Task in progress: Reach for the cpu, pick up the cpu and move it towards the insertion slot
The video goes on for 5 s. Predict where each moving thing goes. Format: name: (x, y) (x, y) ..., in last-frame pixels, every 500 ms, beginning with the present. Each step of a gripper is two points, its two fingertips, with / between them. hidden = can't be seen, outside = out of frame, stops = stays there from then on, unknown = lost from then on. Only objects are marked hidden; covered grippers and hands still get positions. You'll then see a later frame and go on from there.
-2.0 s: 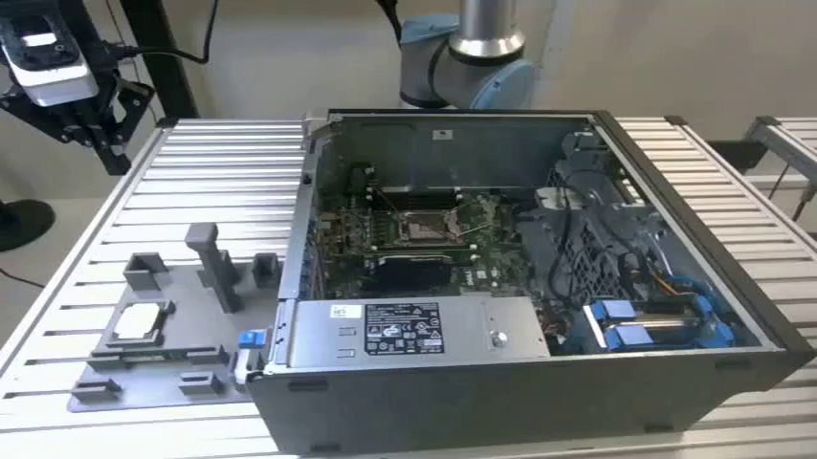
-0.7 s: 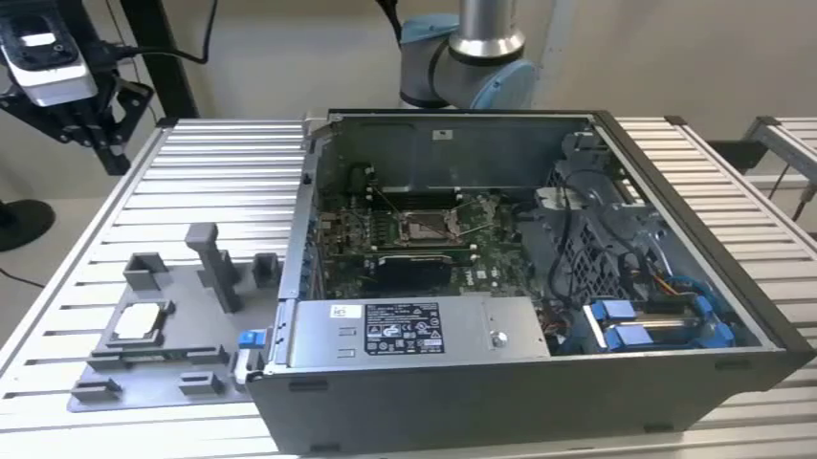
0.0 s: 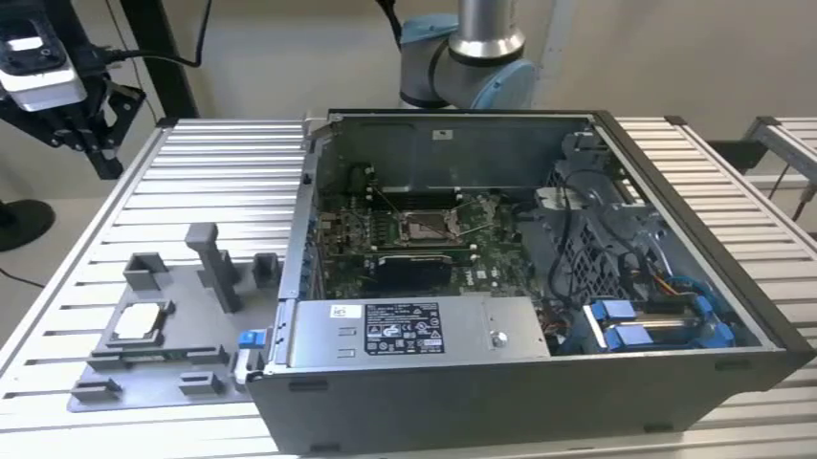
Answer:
gripper: (121, 172)/(121, 172) (115, 182)/(115, 182) (107, 194)/(107, 194) (104, 197)/(104, 197) (100, 198)/(100, 198) (99, 199)/(99, 199) (109, 196)/(85, 197) (138, 187)/(45, 190) stops

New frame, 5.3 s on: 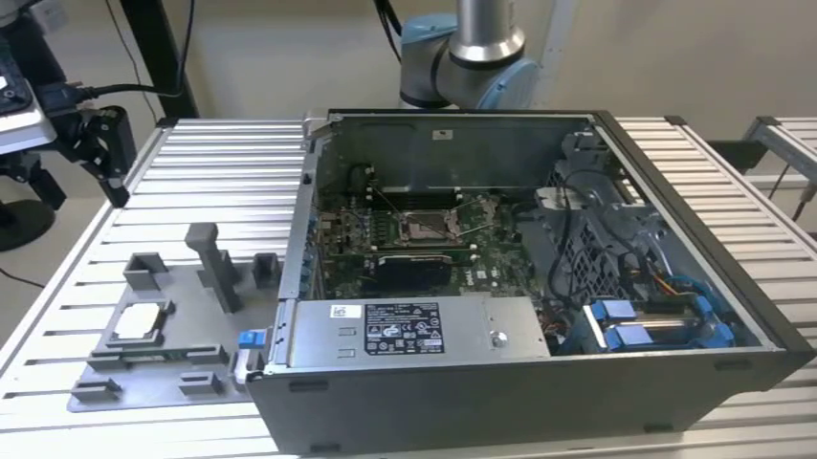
gripper: (140, 193)/(49, 196) (144, 200)/(54, 203) (147, 206)/(58, 210) (149, 212)/(62, 216) (151, 219)/(65, 222) (154, 224)/(69, 228) (157, 230)/(74, 234) (160, 236)/(78, 240) (163, 241)/(82, 245) (166, 247)/(86, 251) (167, 252)/(89, 256)

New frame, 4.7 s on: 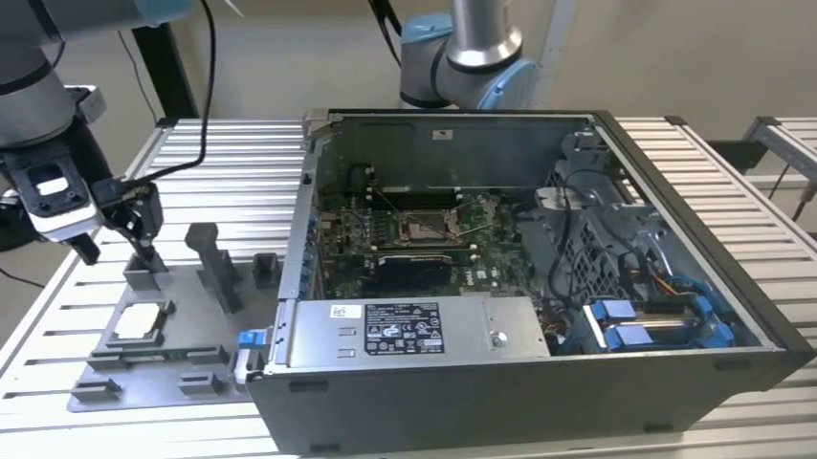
gripper: (166, 249)/(87, 253) (168, 255)/(90, 258) (170, 261)/(92, 265) (170, 274)/(92, 278) (170, 284)/(92, 289) (171, 290)/(94, 294) (173, 297)/(97, 301) (175, 301)/(99, 306) (176, 306)/(102, 310) stops

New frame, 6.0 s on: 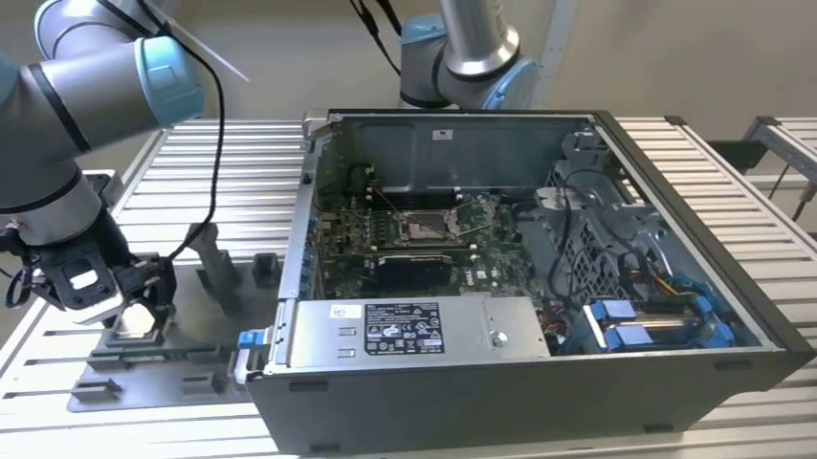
gripper: (179, 311)/(105, 317) (179, 311)/(106, 317) (180, 311)/(106, 317) (180, 311)/(106, 317) (148, 320)/(148, 320) (148, 320)/(148, 320) (148, 320)/(148, 320) (148, 320)/(148, 320) (147, 318)/(147, 318) (143, 313)/(143, 313) (139, 307)/(139, 307)

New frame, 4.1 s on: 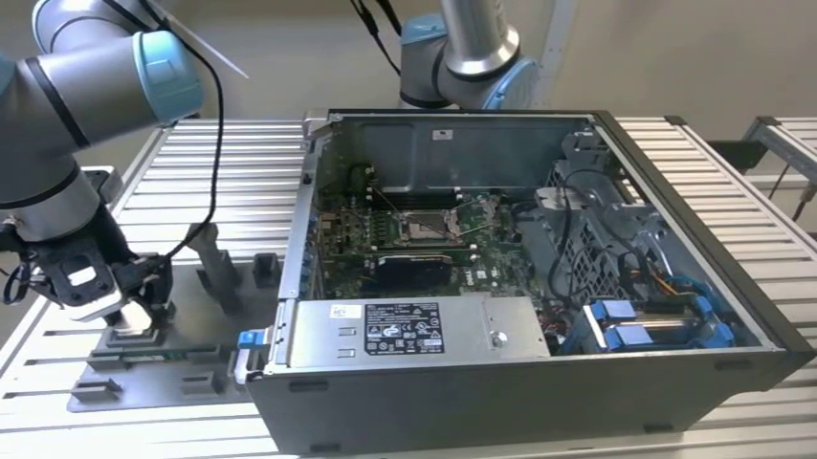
silver square CPU: (134, 317) (130, 312) (127, 307) (124, 303) (120, 300) (117, 297) (113, 291) (108, 286) (104, 280) (99, 274) (95, 270)
gripper: (146, 318)/(146, 318) (142, 312)/(142, 312) (138, 307)/(138, 307) (136, 303)/(136, 303) (134, 300)/(134, 300) (131, 296)/(131, 296) (128, 292)/(128, 292) (125, 287)/(125, 287) (120, 281)/(120, 281) (116, 275)/(116, 275) (113, 270)/(113, 270)

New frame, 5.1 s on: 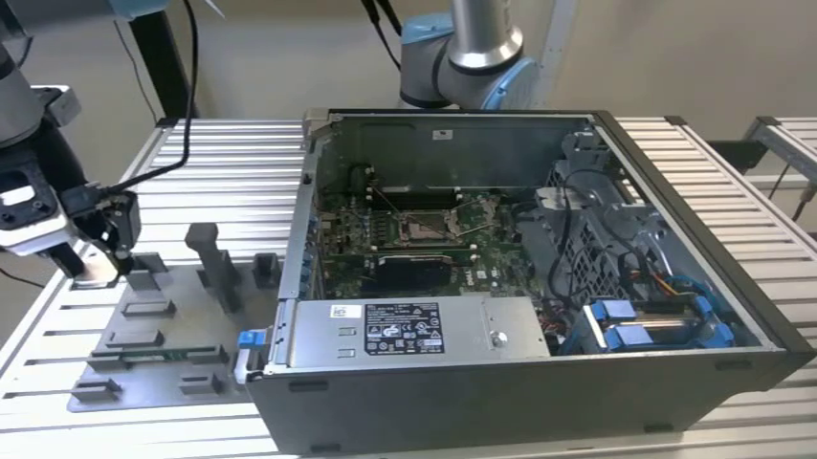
silver square CPU: (94, 269) (91, 265) (88, 261) (84, 257) (81, 252) (77, 247) (73, 243) (68, 238) (63, 232) (58, 226) (54, 222)
gripper: (112, 270)/(112, 270) (109, 265)/(109, 265) (106, 261)/(106, 261) (102, 256)/(102, 256) (99, 252)/(99, 252) (95, 247)/(95, 247) (92, 243)/(92, 243) (89, 238)/(89, 238) (84, 231)/(84, 231) (79, 224)/(79, 224) (74, 217)/(74, 217)

